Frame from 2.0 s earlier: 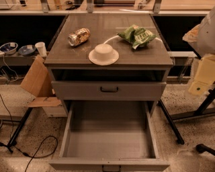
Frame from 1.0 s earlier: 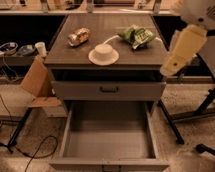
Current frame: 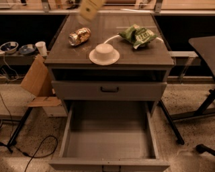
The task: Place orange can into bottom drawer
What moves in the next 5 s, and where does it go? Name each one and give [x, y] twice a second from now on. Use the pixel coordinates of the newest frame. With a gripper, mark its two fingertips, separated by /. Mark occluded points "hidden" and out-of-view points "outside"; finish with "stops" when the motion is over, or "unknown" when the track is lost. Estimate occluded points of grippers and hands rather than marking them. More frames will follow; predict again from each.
robot gripper with yellow fingers: [82, 23]/[92, 0] [61, 11]/[77, 0] [54, 12]/[73, 0] [43, 24]/[69, 0] [39, 33]/[70, 4] [41, 38]/[75, 11] [49, 40]/[83, 17] [55, 41]/[89, 19] [56, 43]/[89, 21] [57, 44]/[90, 23] [58, 43]/[91, 23]

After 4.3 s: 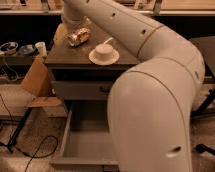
orange soda can: [79, 37] [79, 37] [79, 37] [79, 37] [79, 37] [79, 37] [79, 37] [79, 37] [79, 37] [81, 33] [83, 31]
robot gripper with yellow fingers: [57, 44]/[90, 23] [58, 43]/[90, 23] [59, 42]/[91, 24] [58, 41]/[91, 24] [58, 41]/[91, 26] [58, 42]/[92, 27] [59, 42]/[92, 29] [63, 44]/[90, 33] [68, 44]/[85, 35] [70, 40]/[87, 31] [72, 38]/[89, 29]

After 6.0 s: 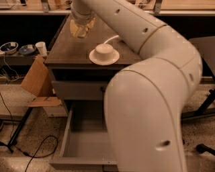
orange soda can: [84, 30] [87, 33] [90, 41] [91, 53] [89, 65] [86, 77] [83, 90] [81, 100] [80, 109] [80, 115] [81, 119]
robot gripper with yellow fingers: [74, 37]/[92, 26] [77, 41]/[95, 29] [81, 49]/[96, 37] [85, 65]/[97, 49] [86, 79]/[95, 62] [85, 91]/[92, 73] [83, 102]/[89, 86] [81, 111]/[87, 97] [79, 118]/[85, 105] [78, 123]/[84, 111] [78, 127]/[84, 115]

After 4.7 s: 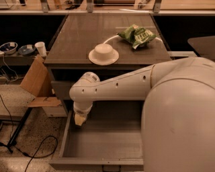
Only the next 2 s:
orange soda can: [81, 117] [82, 120] [83, 123] [83, 124] [85, 128]
robot gripper with yellow fingers: [78, 125]/[84, 113] [79, 127]/[84, 115] [80, 130]/[85, 118] [79, 132]/[86, 117] [77, 136]/[87, 115]

